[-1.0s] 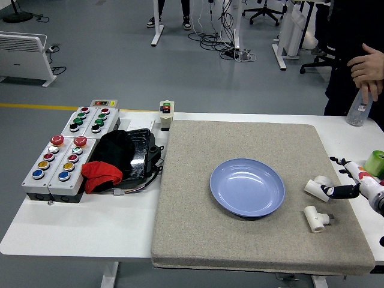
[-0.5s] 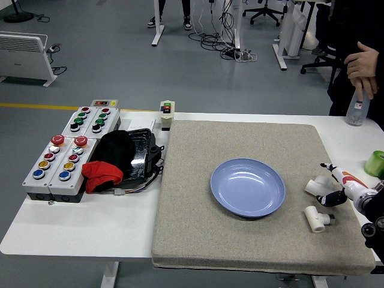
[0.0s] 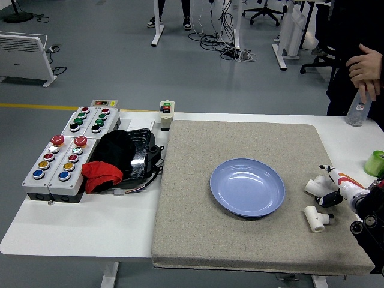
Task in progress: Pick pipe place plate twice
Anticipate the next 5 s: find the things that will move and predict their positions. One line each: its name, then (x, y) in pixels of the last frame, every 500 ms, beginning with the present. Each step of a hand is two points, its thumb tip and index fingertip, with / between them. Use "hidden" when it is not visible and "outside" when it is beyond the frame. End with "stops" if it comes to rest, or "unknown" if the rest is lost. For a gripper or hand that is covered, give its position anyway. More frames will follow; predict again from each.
white pipe tee fitting: (319, 188) (320, 178) (262, 169) (256, 182) stops
white pipe fitting with metal nut: (317, 219) (317, 219) (317, 219) (317, 219) (317, 219) (317, 219) (317, 218) (305, 192) (262, 176) (241, 188) (230, 194)
robot hand: (316, 199)/(320, 166) (316, 190)/(315, 166) (261, 180)/(255, 155) (259, 186)/(258, 148) (301, 194)/(304, 154) (307, 227)/(305, 188) (311, 232)/(307, 205) (299, 206)/(294, 179) (258, 191)/(250, 164) (240, 203)/(229, 175) (242, 190)/(239, 146)
human hand on the left: (378, 92)/(374, 101) (380, 92)/(376, 102) (382, 94)/(378, 102) (382, 94)/(379, 103) (379, 96)/(373, 104) (376, 98)/(371, 106) (368, 81)/(364, 94) (368, 83)/(364, 96) (369, 84)/(365, 94) (374, 79)/(368, 92) (377, 83)/(370, 94)
human hand on the right: (360, 45)/(346, 65) (359, 46)/(346, 67) (359, 47)/(347, 68) (357, 49)/(345, 70) (354, 55)/(346, 76) (352, 72)/(347, 85) (359, 64)/(349, 82) (358, 66)/(349, 85) (362, 61)/(349, 80) (376, 72)/(372, 77) (380, 73)/(376, 77)

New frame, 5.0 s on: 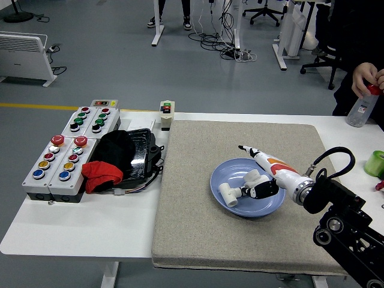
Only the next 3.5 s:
clear bottle with red cap: (363, 107) (362, 106) (361, 105) (368, 109) (373, 113) stops
robot hand: (242, 190)/(239, 146) (325, 114)/(334, 95) (377, 183)/(362, 147) (380, 186)/(365, 150) (382, 187)/(366, 151) (383, 187)/(367, 151) (383, 185)/(369, 148) (383, 184)/(371, 146)
human hand on the left: (377, 83)/(370, 94) (377, 86)/(370, 95) (367, 82)/(362, 93) (291, 86)/(288, 90) (271, 73)/(265, 74) outside (303, 75)/(301, 77) (298, 83)/(293, 88)
human hand on the right: (380, 73)/(376, 77) (379, 72)/(375, 76) (374, 77)/(368, 80) (377, 84)/(369, 88) (381, 87)/(371, 91) (377, 84)/(366, 87) stops

